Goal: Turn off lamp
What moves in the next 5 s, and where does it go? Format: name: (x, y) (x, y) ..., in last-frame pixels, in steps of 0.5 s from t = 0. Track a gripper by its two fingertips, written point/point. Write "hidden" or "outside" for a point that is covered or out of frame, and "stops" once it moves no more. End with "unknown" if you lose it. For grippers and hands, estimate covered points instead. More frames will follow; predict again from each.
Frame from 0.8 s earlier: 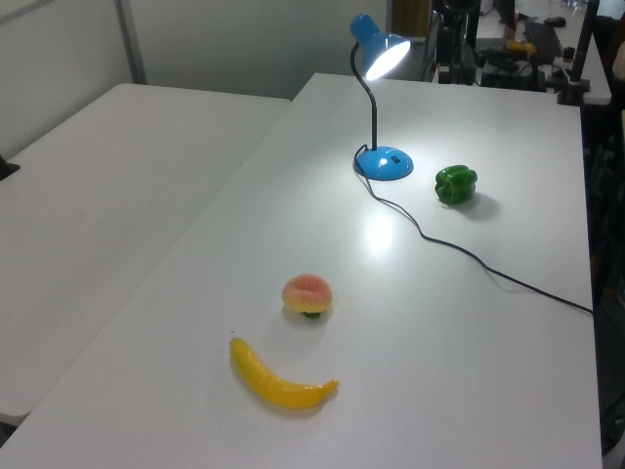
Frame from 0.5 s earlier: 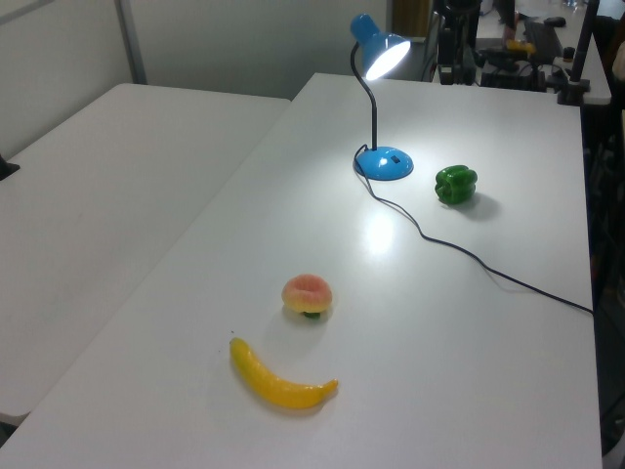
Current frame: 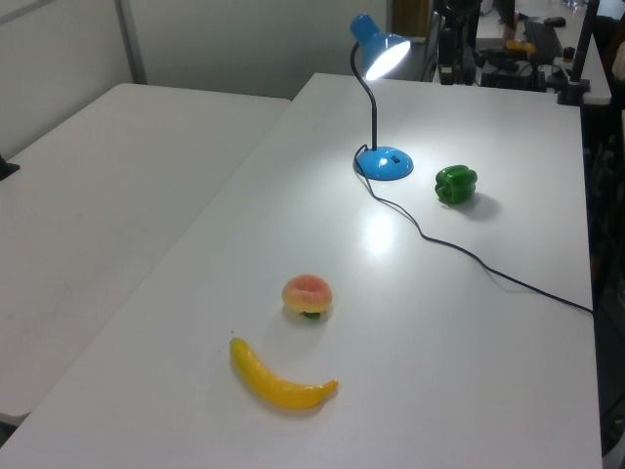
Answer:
gripper: (456, 64)/(447, 84) (455, 65)/(447, 85) (455, 66)/(447, 85) (454, 72)/(447, 88) (450, 83)/(450, 84) (439, 91)/(439, 92) (430, 119)/(430, 120) (422, 147)/(422, 147) (411, 159)/(411, 159) (403, 158)/(403, 158) (397, 158)/(397, 158)

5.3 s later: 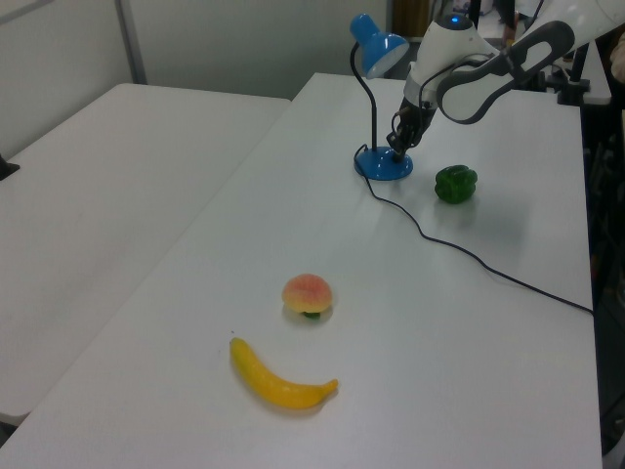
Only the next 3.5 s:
gripper: (397, 159)/(397, 159) (399, 161)/(399, 161) (409, 164)/(409, 164) (404, 152)/(404, 153) (410, 130)/(410, 130) (432, 106)/(431, 107) (439, 84)/(433, 100) (440, 75)/(431, 96)

